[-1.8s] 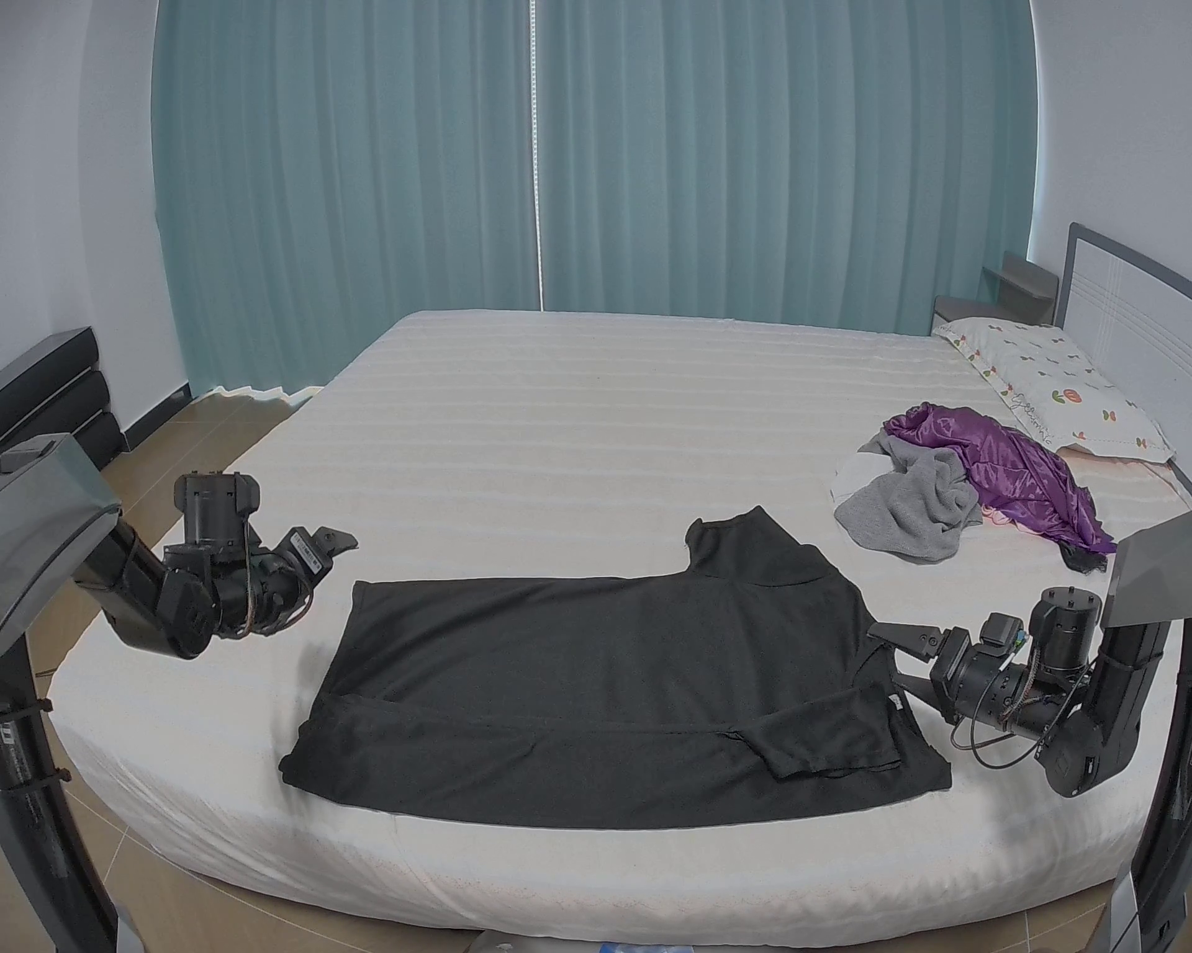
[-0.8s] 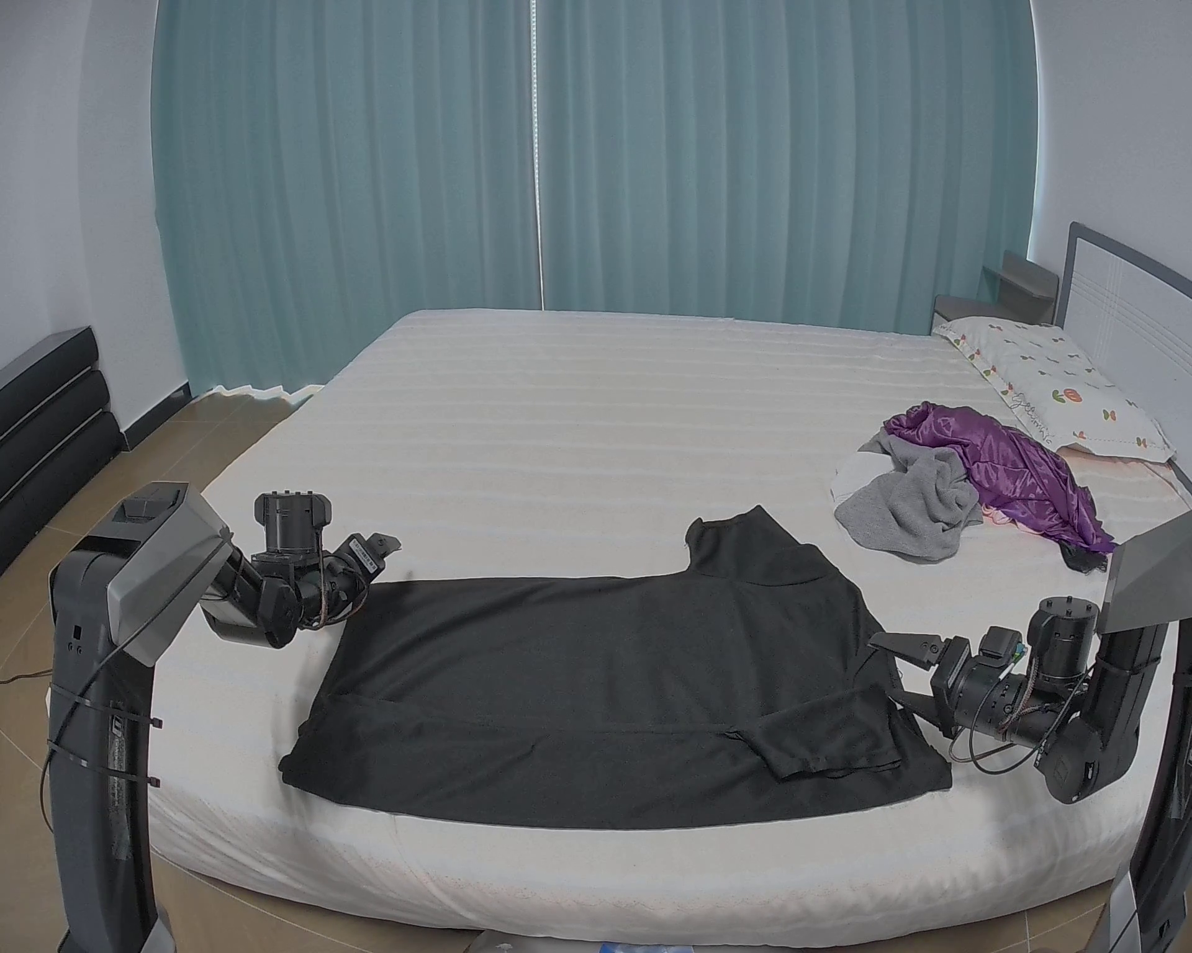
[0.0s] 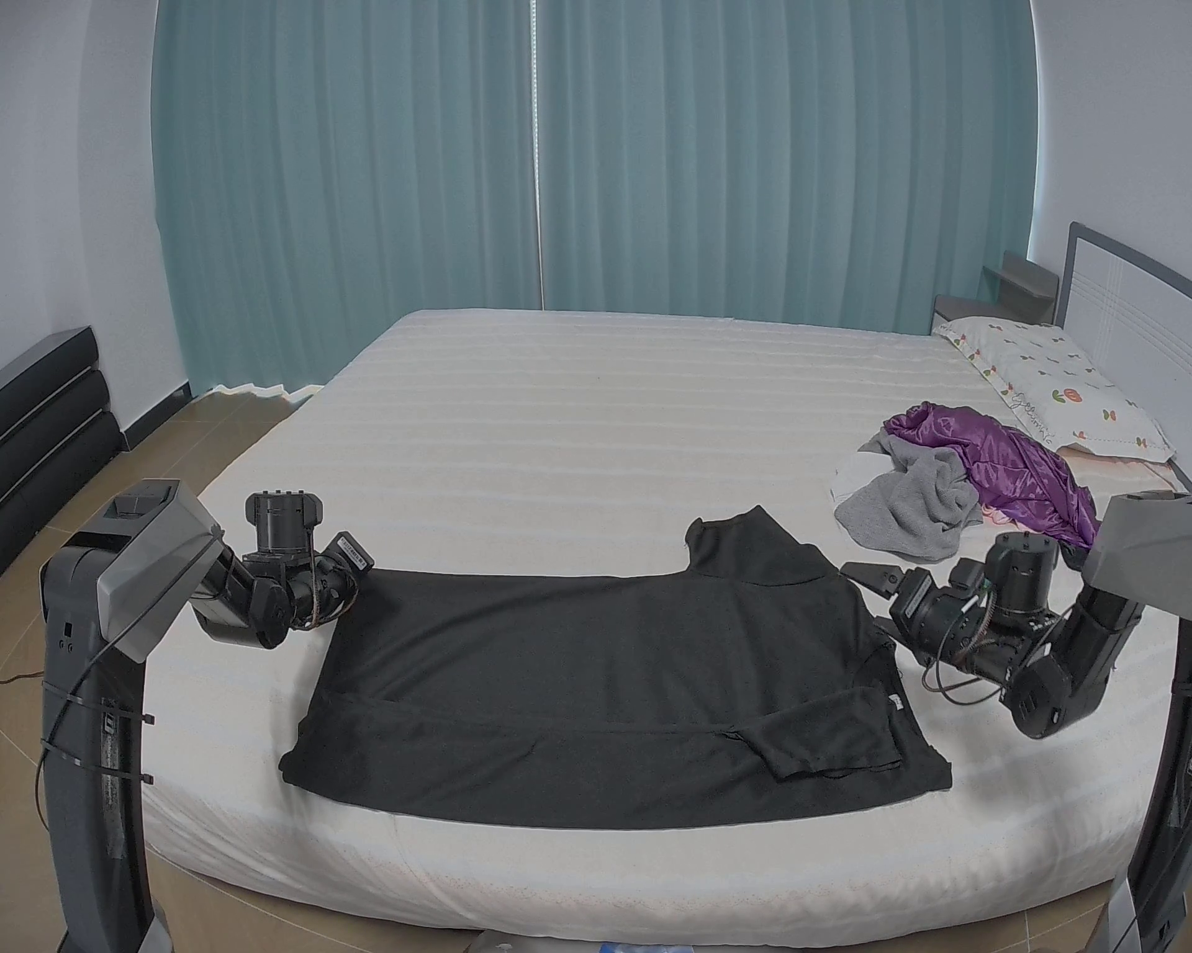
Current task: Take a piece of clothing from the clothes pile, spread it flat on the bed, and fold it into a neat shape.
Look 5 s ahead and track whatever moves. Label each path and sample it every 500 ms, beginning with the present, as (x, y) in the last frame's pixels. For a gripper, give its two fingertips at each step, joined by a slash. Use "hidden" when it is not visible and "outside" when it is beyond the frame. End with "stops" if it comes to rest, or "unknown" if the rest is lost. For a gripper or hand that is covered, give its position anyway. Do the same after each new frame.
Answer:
robot's right gripper: (844, 572)/(877, 622) (802, 531)/(852, 566) (791, 531)/(843, 561) (816, 554)/(818, 556) (808, 538)/(837, 555) (812, 551)/(823, 558) (822, 545)/(825, 547) (831, 537)/(834, 539) (789, 531)/(838, 566) (809, 550)/(812, 551) (829, 540)/(831, 542)

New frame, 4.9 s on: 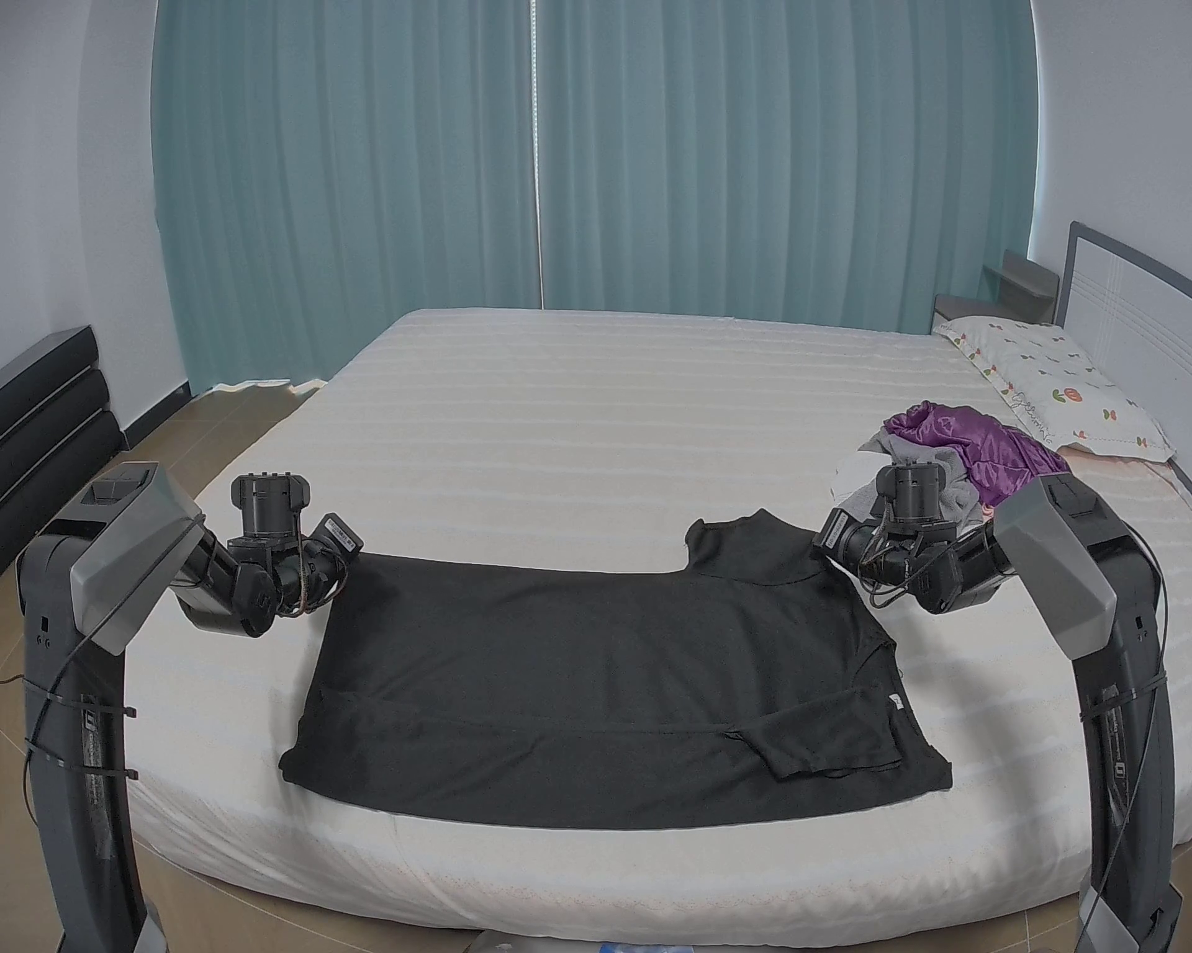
black T-shirt: (624, 683) (621, 677) (618, 671) (617, 668) (617, 666) (615, 677) (613, 681) (613, 672) (614, 689) (616, 711) (624, 726)
robot's left gripper: (348, 552)/(350, 549) (338, 545)/(341, 542) (332, 532)/(335, 529) (329, 528)/(331, 525) (328, 528)/(330, 524) (324, 546)/(327, 543) (316, 547)/(319, 544) (327, 519)/(330, 516) (327, 556)/(329, 553) (313, 606)/(316, 604) (318, 646)/(322, 643)
robot's right gripper: (821, 542)/(824, 544) (841, 529)/(844, 531) (859, 508)/(862, 510) (869, 501)/(871, 504) (873, 512)/(876, 515) (886, 547)/(888, 550) (898, 562)/(900, 565) (880, 524)/(882, 526) (887, 556)/(889, 558) (906, 619)/(909, 621) (904, 668)/(907, 670)

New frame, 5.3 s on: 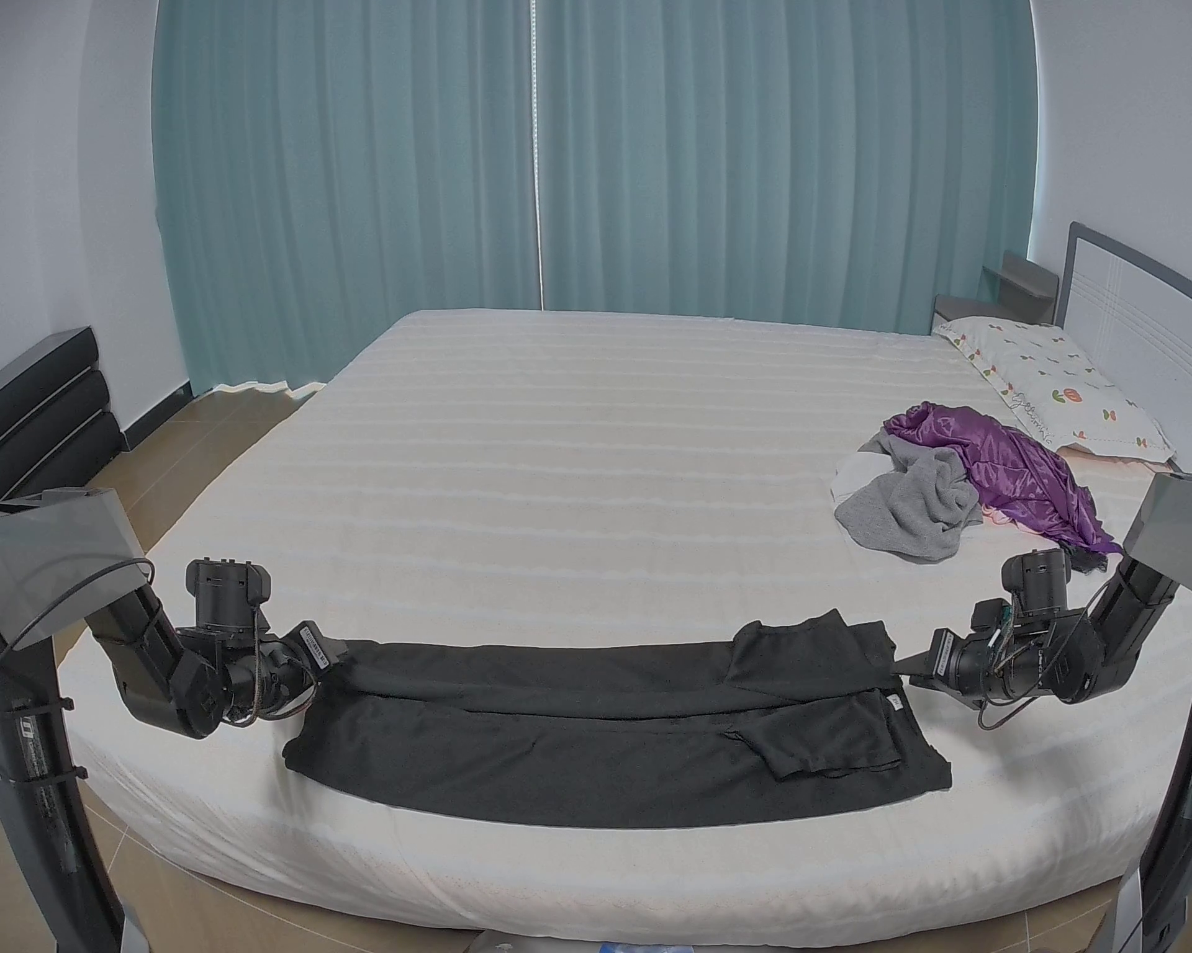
black T-shirt: (624, 726) (624, 726) (624, 726) (624, 726) (624, 726) (624, 726) (624, 726) (624, 726) (624, 726) (624, 726) (625, 698)
robot's left gripper: (311, 670)/(341, 647) (296, 636)/(345, 579) (315, 610)/(355, 547) (323, 638)/(368, 582) (337, 650)/(363, 624) (332, 638)/(335, 634) (333, 639)/(336, 635) (334, 640)/(337, 637) (325, 649)/(348, 621) (297, 659)/(339, 596) (301, 721)/(343, 659)
robot's right gripper: (896, 670)/(912, 680) (878, 596)/(918, 649) (867, 591)/(900, 651) (867, 607)/(900, 666) (870, 610)/(904, 669) (873, 604)/(909, 660) (862, 604)/(897, 656) (880, 630)/(882, 633) (874, 607)/(898, 646) (896, 599)/(925, 661) (901, 628)/(928, 694)

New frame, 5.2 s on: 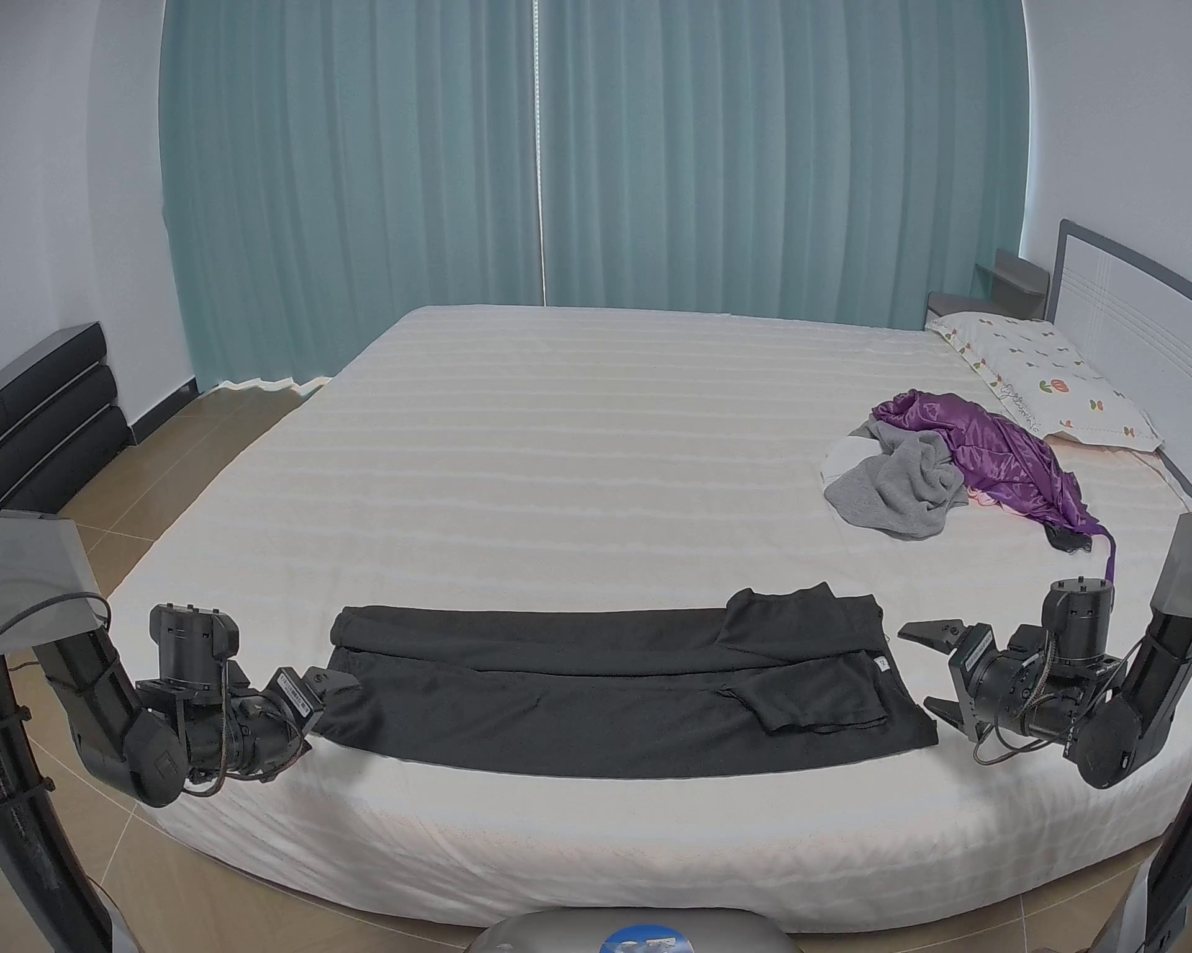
robot's left gripper: (308, 741)/(353, 681) (303, 747)/(350, 688) (317, 724)/(326, 713) (316, 721)/(318, 718) (316, 719)/(319, 716) (316, 719)/(319, 716) (308, 710)/(311, 706) (293, 694)/(296, 691) (295, 708)/(298, 705) (279, 735)/(320, 691) (262, 710)/(304, 647)
robot's right gripper: (904, 632)/(928, 700) (897, 649)/(923, 715) (884, 685)/(916, 747) (872, 720)/(912, 776) (859, 696)/(898, 755) (883, 727)/(885, 731) (894, 721)/(896, 724) (907, 718)/(909, 721) (909, 738)/(911, 742) (887, 720)/(929, 774) (904, 650)/(935, 717)

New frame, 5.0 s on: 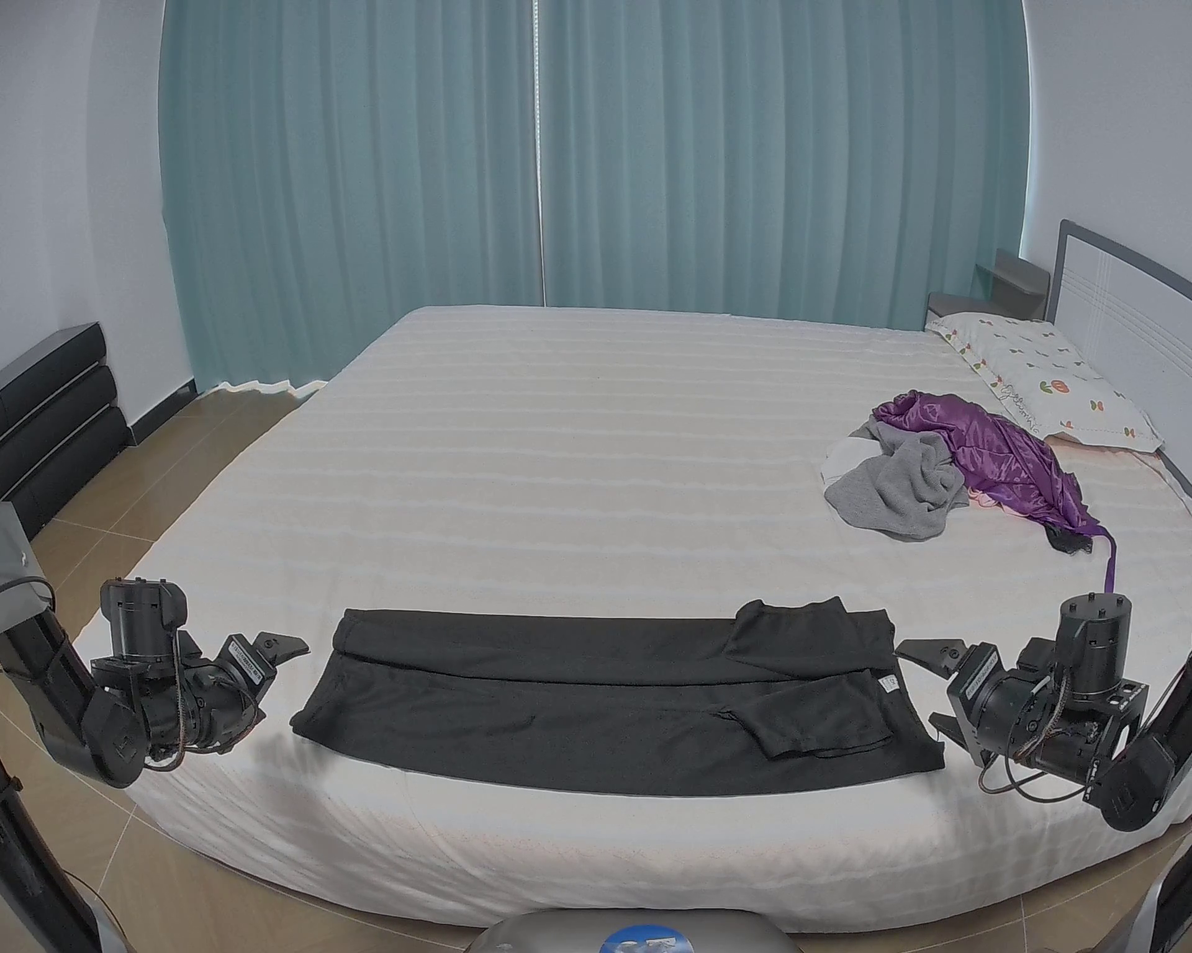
robot's left gripper: (262, 710)/(304, 647) (273, 709)/(310, 641) (286, 717)/(318, 646) (289, 723)/(321, 653) (288, 722)/(321, 652) (288, 721)/(320, 651) (287, 721)/(320, 651) (286, 719)/(319, 649) (284, 715)/(318, 646) (270, 700)/(303, 631) (274, 676)/(308, 607)
robot's right gripper: (904, 650)/(935, 717) (884, 638)/(913, 710) (809, 704)/(850, 765) (806, 700)/(848, 761) (816, 691)/(856, 753) (818, 696)/(844, 736) (834, 719)/(836, 722) (842, 733)/(844, 736) (835, 706)/(875, 766) (884, 638)/(914, 707) (885, 640)/(915, 708)

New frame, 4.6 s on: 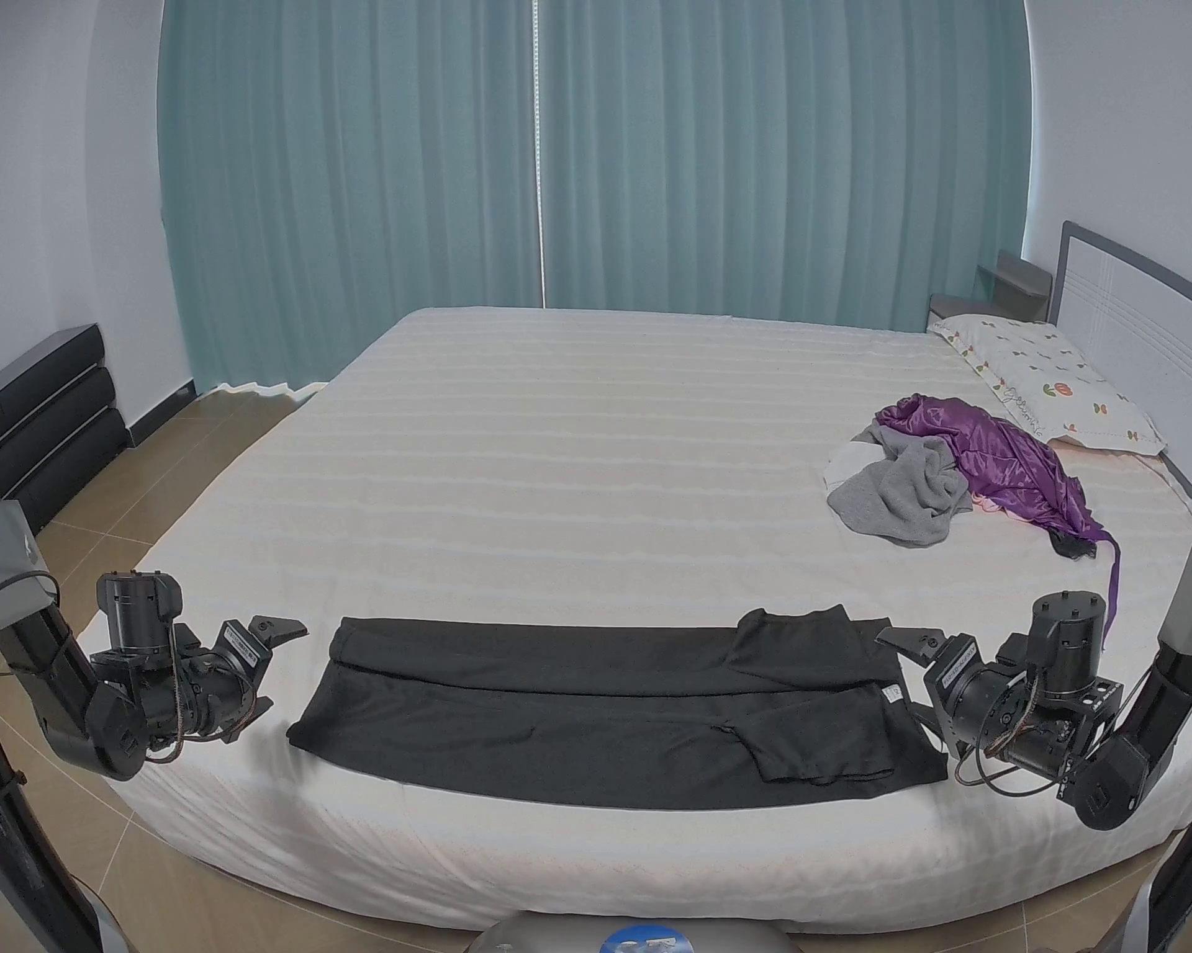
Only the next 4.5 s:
robot's left gripper: (269, 698)/(302, 628) (277, 666)/(313, 598) (327, 625)/(372, 570) (354, 647)/(401, 589) (332, 687)/(382, 630) (312, 605)/(358, 544) (324, 620)/(377, 575) (350, 621)/(358, 614) (337, 611)/(340, 608) (317, 634)/(362, 582)
robot's right gripper: (885, 637)/(915, 706) (884, 642)/(914, 710) (877, 658)/(909, 724) (874, 666)/(907, 731) (874, 667)/(908, 732) (873, 666)/(907, 731) (870, 669)/(904, 732) (867, 671)/(901, 732) (866, 672)/(901, 733) (851, 654)/(895, 704)

